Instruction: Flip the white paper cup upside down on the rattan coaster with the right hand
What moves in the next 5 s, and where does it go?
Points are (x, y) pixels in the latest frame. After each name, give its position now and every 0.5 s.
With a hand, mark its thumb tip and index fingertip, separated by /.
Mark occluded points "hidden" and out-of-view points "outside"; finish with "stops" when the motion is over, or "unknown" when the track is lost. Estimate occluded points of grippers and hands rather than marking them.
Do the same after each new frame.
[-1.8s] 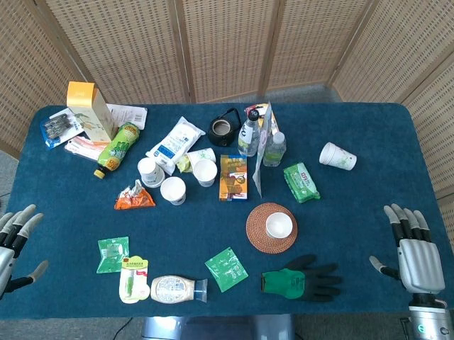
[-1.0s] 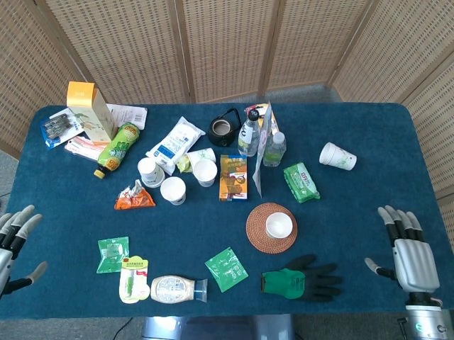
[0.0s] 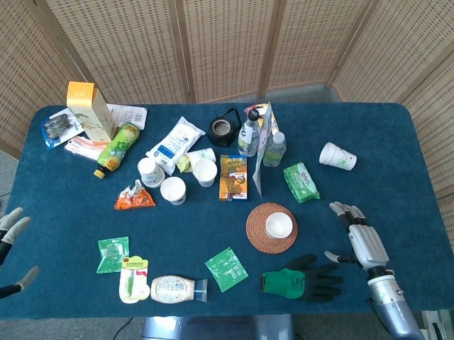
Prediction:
white paper cup: (279, 226) (279, 226) (279, 226) (279, 226) (279, 226) (279, 225) (282, 224) (290, 223) (296, 223) (279, 232) (278, 234)
right robot hand: (326, 253)/(331, 204) (304, 247)/(309, 200) (298, 244)/(300, 206) (292, 242)/(292, 211) (285, 240)/(286, 212) (285, 236)/(285, 213) (287, 233)/(286, 213) (296, 232)/(293, 212) (304, 233)/(297, 212) (289, 242)/(284, 220) (285, 243)/(277, 208)

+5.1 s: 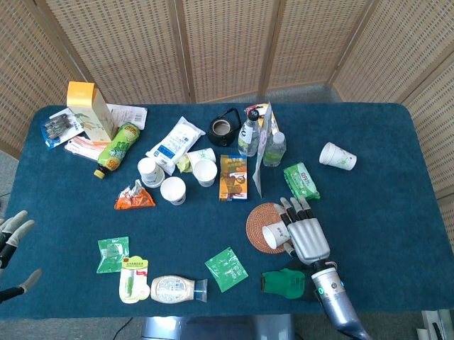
white paper cup: (277, 234) (279, 234) (281, 234) (286, 226) (288, 219) (287, 217) (285, 216) (281, 218) (276, 223) (272, 230) (271, 230)
right robot hand: (284, 244)/(275, 205) (290, 245)/(279, 211) (292, 240)/(284, 215) (298, 232)/(290, 210) (300, 225)/(291, 205) (297, 221)/(287, 205) (294, 220)/(282, 207) (289, 222)/(277, 210) (285, 226)/(271, 213) (284, 231)/(265, 214) (289, 233)/(271, 212)

